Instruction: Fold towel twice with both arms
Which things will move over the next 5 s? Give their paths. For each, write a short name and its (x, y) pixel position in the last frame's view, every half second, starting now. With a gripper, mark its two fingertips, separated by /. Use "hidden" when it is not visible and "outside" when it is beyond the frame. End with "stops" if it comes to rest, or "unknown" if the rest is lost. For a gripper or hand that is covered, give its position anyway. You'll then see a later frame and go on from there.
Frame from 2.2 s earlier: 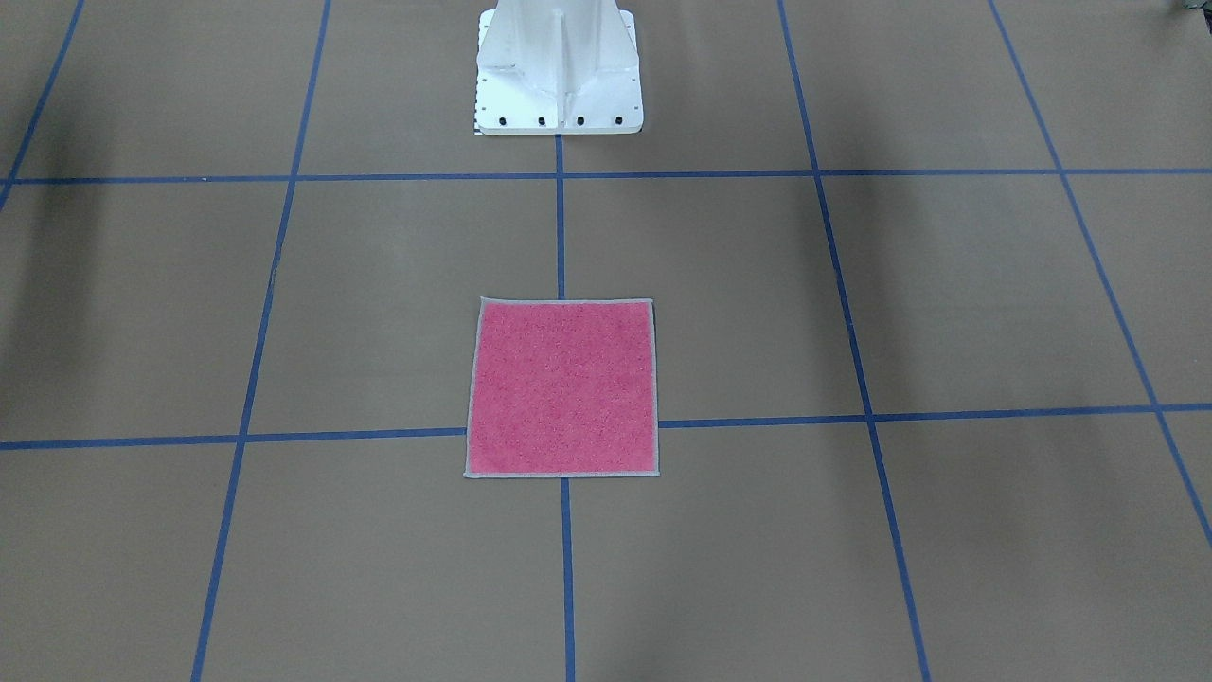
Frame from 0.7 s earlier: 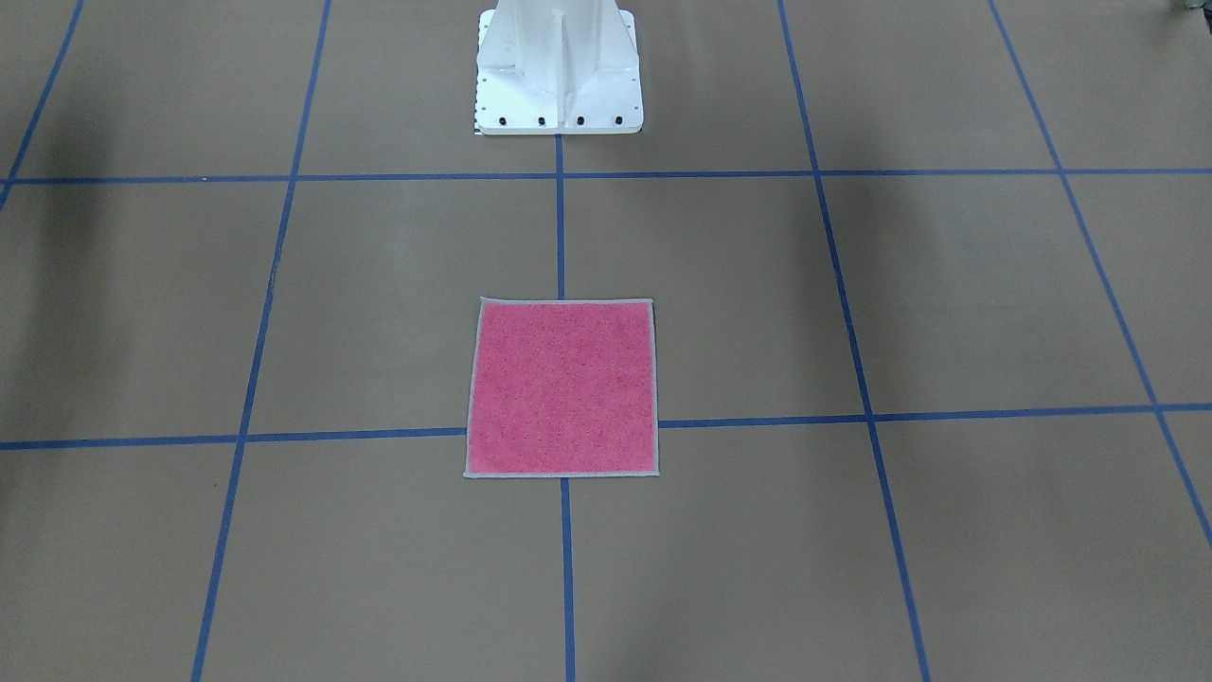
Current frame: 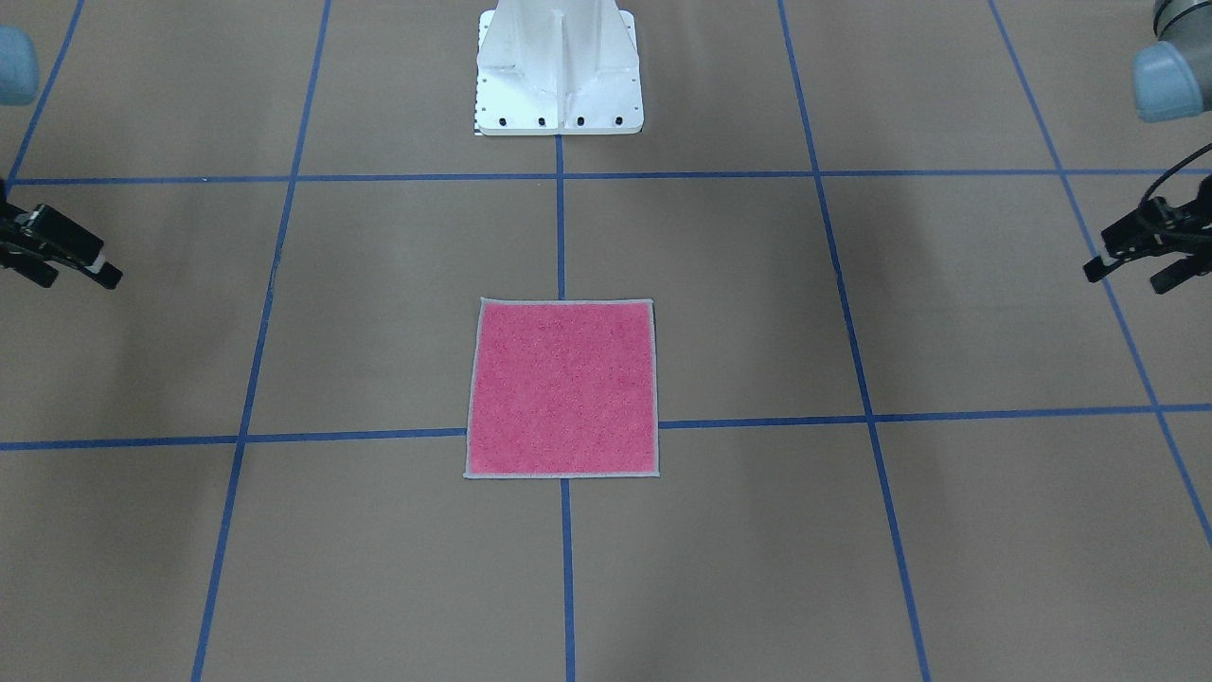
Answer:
robot's left gripper: (1137, 290)/(1077, 280) (976, 295)/(926, 298) (825, 298)/(775, 308) (724, 302)/(679, 312) (669, 313)/(624, 320) (665, 316)/(620, 322) (659, 316)/(617, 322) (652, 314)/(612, 320) (642, 313)/(607, 318) stops
robot's right gripper: (121, 283)/(62, 282) (268, 295)/(219, 281) (377, 292)/(340, 270) (435, 282)/(404, 260) (471, 268)/(442, 250) stops

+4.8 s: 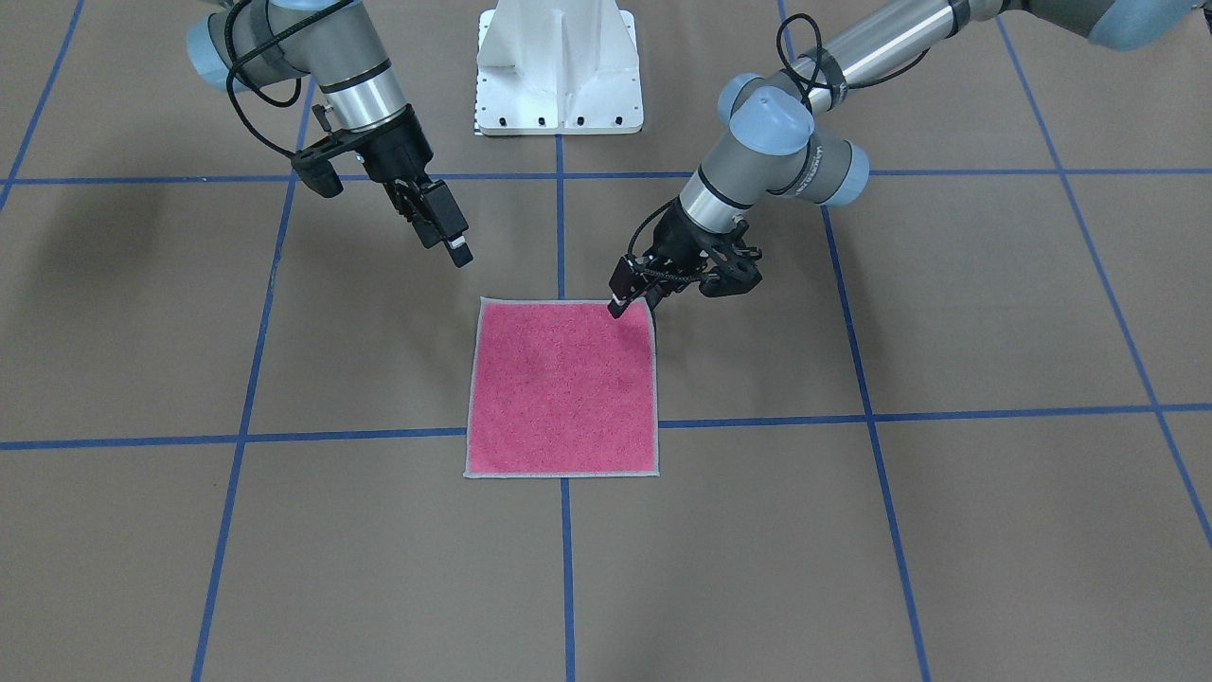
robot's left gripper: (638, 314)/(609, 318) (638, 314)/(612, 317) (638, 313)/(614, 314) (633, 309)/(611, 309) (634, 310)/(616, 310) (635, 310)/(622, 310) (638, 308)/(630, 308) stops
robot's right gripper: (465, 266)/(435, 248) (464, 266)/(434, 249) (462, 267)/(432, 249) (462, 267)/(432, 249) (462, 267)/(432, 249) (460, 268)/(430, 250) (457, 269)/(426, 251) (454, 269)/(423, 250) (469, 260)/(431, 240) (501, 281)/(464, 262) (500, 312)/(470, 295)

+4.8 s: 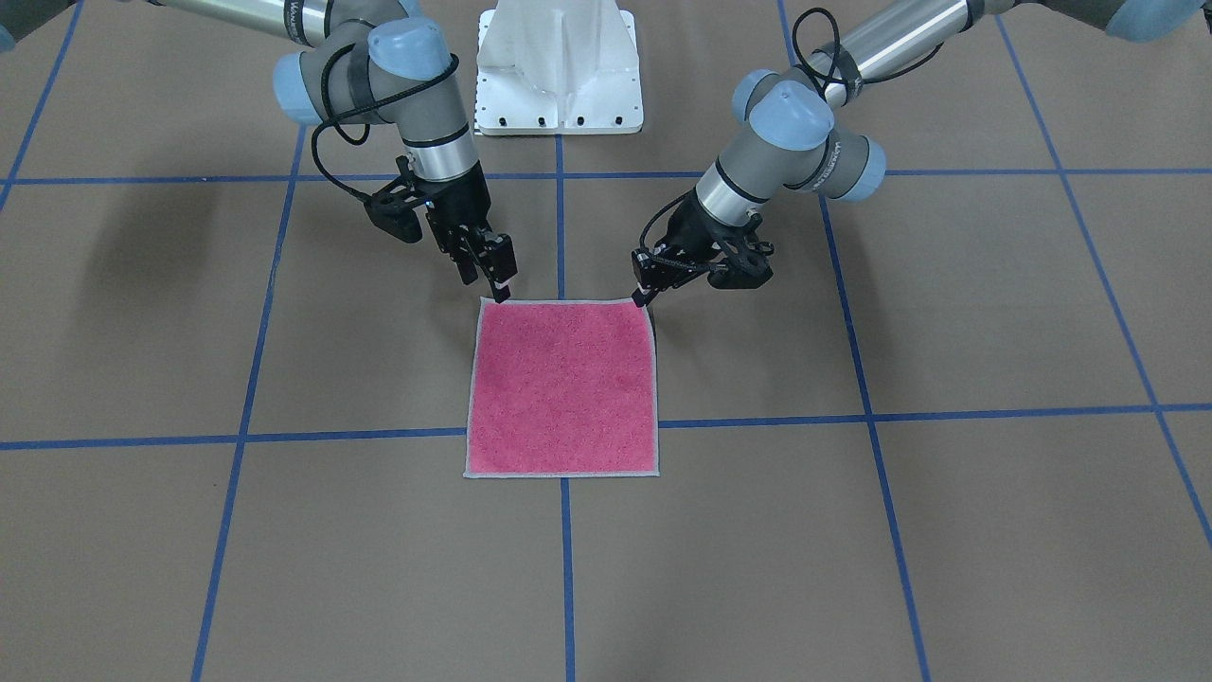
pink and grey towel: (562, 386) (562, 386) (562, 386) (562, 386) (562, 386) (562, 385) (551, 362) (552, 354) (554, 345) (554, 342) (552, 355)
robot's left gripper: (634, 307)/(633, 307) (634, 306)/(633, 306) (634, 306)/(633, 306) (634, 306)/(633, 306) (634, 306)/(633, 306) (632, 304)/(631, 304) (625, 281)/(624, 281) (628, 243)/(627, 243) (634, 254)/(634, 254) (635, 280)/(634, 280) (626, 325)/(625, 325)
robot's right gripper: (503, 300)/(471, 283) (499, 318)/(469, 300) (504, 313)/(476, 297) (499, 312)/(484, 303) (495, 310)/(486, 305) (488, 302)/(488, 302) (478, 276)/(477, 276) (476, 240)/(476, 239) (473, 256)/(473, 256) (469, 290)/(469, 290) (458, 308)/(458, 307)

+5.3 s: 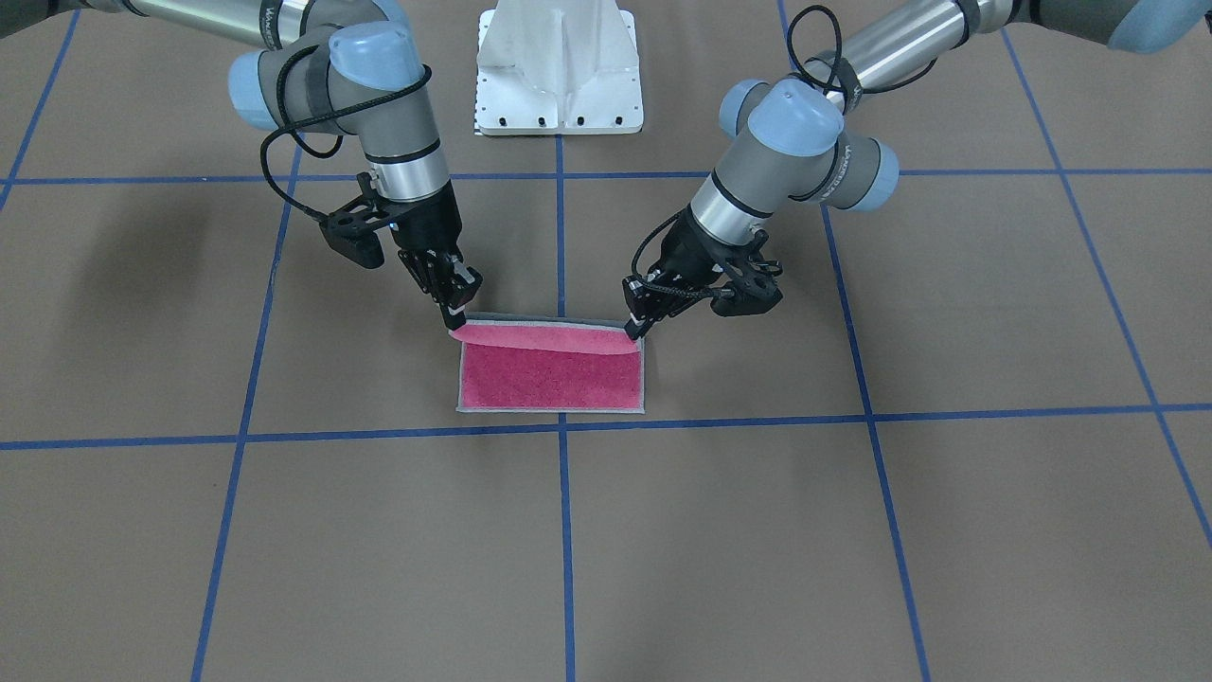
robot's left gripper: (629, 340)/(628, 340) (633, 360)/(632, 360) (631, 377)/(630, 378) (636, 387)/(635, 387) (640, 390)/(639, 391) (642, 394)/(632, 397) (668, 407)/(634, 418) (676, 392)/(624, 406) (676, 380)/(623, 390) (672, 367)/(621, 376) (664, 354)/(618, 361)
robot's right gripper: (457, 328)/(456, 328) (454, 345)/(454, 345) (455, 361)/(455, 361) (468, 371)/(468, 371) (472, 374)/(472, 374) (468, 383)/(462, 379) (461, 406)/(430, 384) (467, 401)/(419, 377) (434, 397)/(374, 381) (374, 392)/(307, 385) (353, 392)/(284, 390)

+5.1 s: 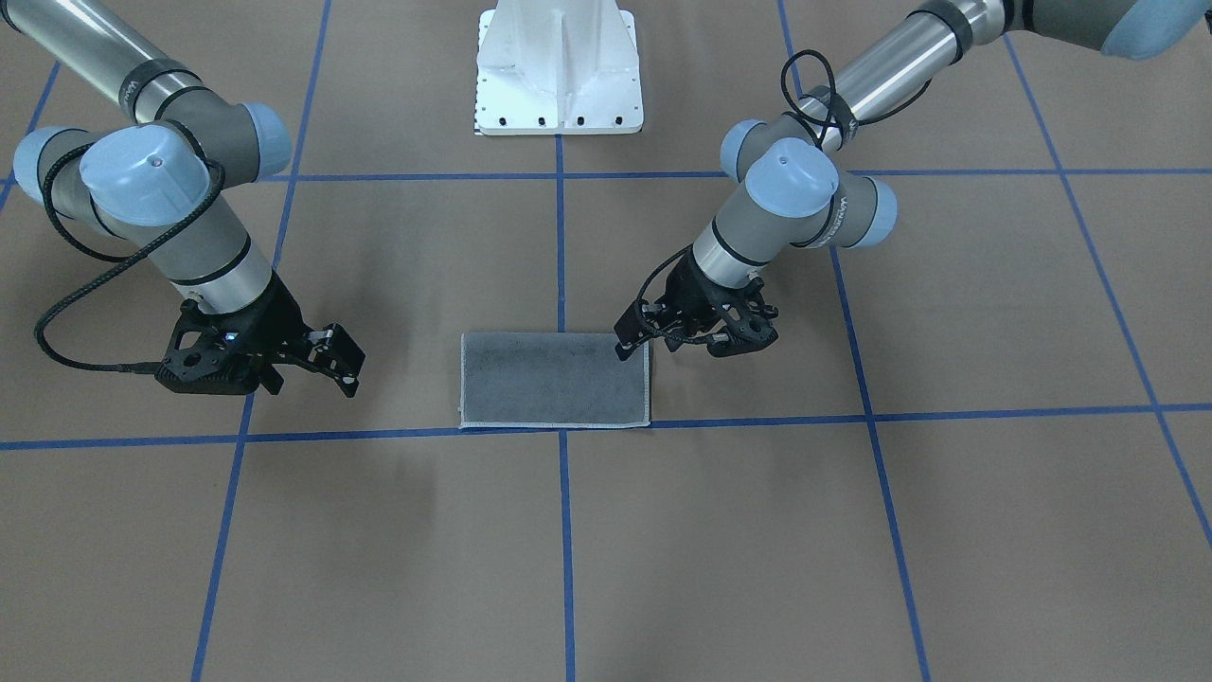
robot's left gripper: (663, 352)/(618, 359) (657, 348)/(617, 355) (652, 349)/(620, 355) (649, 349)/(621, 355) (643, 350)/(624, 354) (648, 348)/(623, 354) (652, 348)/(627, 354) (649, 348)/(627, 352) (647, 346)/(626, 351) stops

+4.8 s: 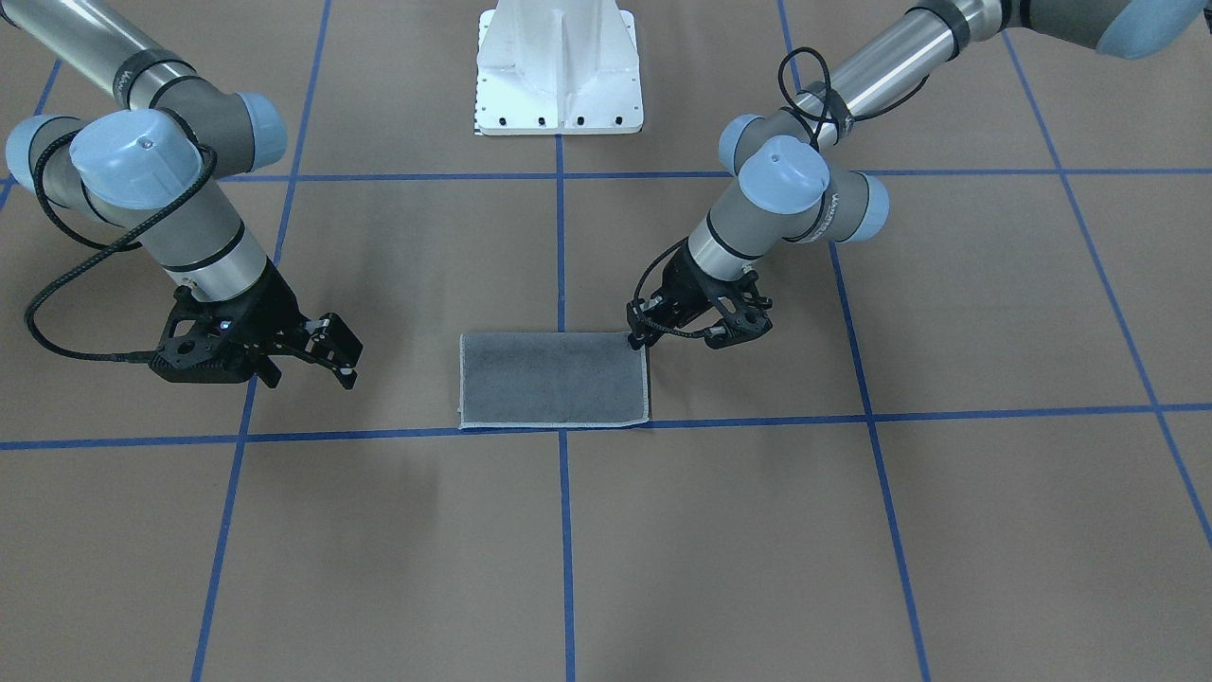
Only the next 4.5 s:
pink and grey towel: (555, 379) (553, 379) (561, 374) (586, 364) (604, 356) (593, 356) (581, 357) (565, 360) (549, 363) (543, 366)
robot's left gripper: (641, 346)/(628, 349) (632, 345)/(632, 346) (639, 336)/(639, 336) (677, 323)/(676, 323) (680, 318)/(680, 319) (650, 316)/(649, 316) (601, 309)/(601, 309) (552, 307)/(552, 307) (521, 322)/(521, 322) (510, 333)/(510, 333)
robot's right gripper: (351, 384)/(281, 383) (351, 384)/(281, 383) (351, 384)/(281, 383) (352, 383)/(282, 383) (351, 383)/(281, 383) (349, 387)/(279, 386) (341, 392)/(270, 390) (332, 397)/(261, 395) stops

